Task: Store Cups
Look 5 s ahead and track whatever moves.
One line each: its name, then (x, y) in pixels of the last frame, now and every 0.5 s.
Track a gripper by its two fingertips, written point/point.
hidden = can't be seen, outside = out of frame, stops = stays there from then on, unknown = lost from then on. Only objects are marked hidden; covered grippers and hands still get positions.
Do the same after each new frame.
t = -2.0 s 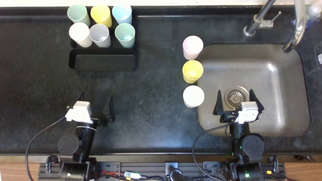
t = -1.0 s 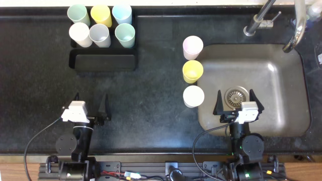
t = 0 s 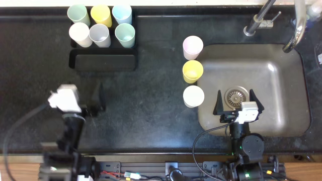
pink cup: (193, 48) (193, 48) (193, 48) (193, 48) (192, 47) (190, 45) (155, 46) (97, 48) (65, 50) (74, 52) (76, 53)
robot's left gripper: (71, 81)/(100, 82) (95, 36)/(126, 37) (154, 41)/(182, 40) (167, 48)/(190, 47) (179, 46)/(183, 45) (182, 48)/(182, 48) (132, 8)/(132, 8) (42, 58)/(42, 58) (56, 58)/(56, 58) (62, 58)/(62, 58) (65, 56)/(65, 56)

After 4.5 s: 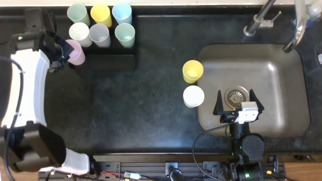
yellow cup: (193, 71) (193, 71) (193, 71) (193, 71) (193, 71) (193, 71) (193, 71) (193, 71) (180, 65) (116, 40) (95, 46)
robot's left gripper: (62, 58)/(62, 58) (65, 56)/(65, 56) (67, 57)/(67, 57) (56, 57)/(66, 45) (118, 39)/(136, 34) (160, 67)/(178, 66) (172, 68)/(189, 69) (181, 68)/(187, 69) (184, 68)/(184, 68) (119, 42)/(119, 42) (84, 58)/(84, 58)

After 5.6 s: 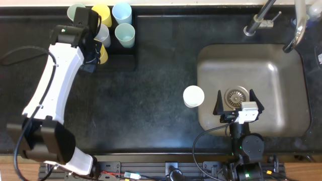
robot's left gripper: (91, 61)/(91, 61) (93, 61)/(93, 61) (94, 62)/(94, 62) (90, 65)/(94, 56) (52, 25)/(73, 7) (46, 66)/(78, 61) (57, 86)/(87, 84) (79, 91)/(106, 92) stops

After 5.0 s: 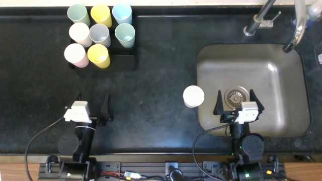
white cup: (193, 97) (193, 97) (193, 97) (193, 97) (193, 97) (194, 95) (189, 84) (142, 40) (128, 52) (126, 57) (125, 56)
robot's right gripper: (220, 91)/(249, 90) (221, 84)/(250, 83) (212, 84)/(240, 84) (204, 97)/(227, 96) (200, 94)/(216, 92) (202, 93)/(204, 92) (199, 82)/(199, 82) (155, 37)/(155, 37) (139, 50)/(139, 50) (137, 55)/(137, 55) (136, 56)/(136, 56)

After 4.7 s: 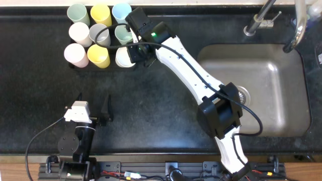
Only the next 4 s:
robot's right gripper: (136, 55)/(136, 55) (135, 55)/(136, 55) (131, 52)/(140, 49) (176, 31)/(196, 20) (212, 70)/(245, 59) (210, 89)/(239, 81) (210, 95)/(237, 89) stops

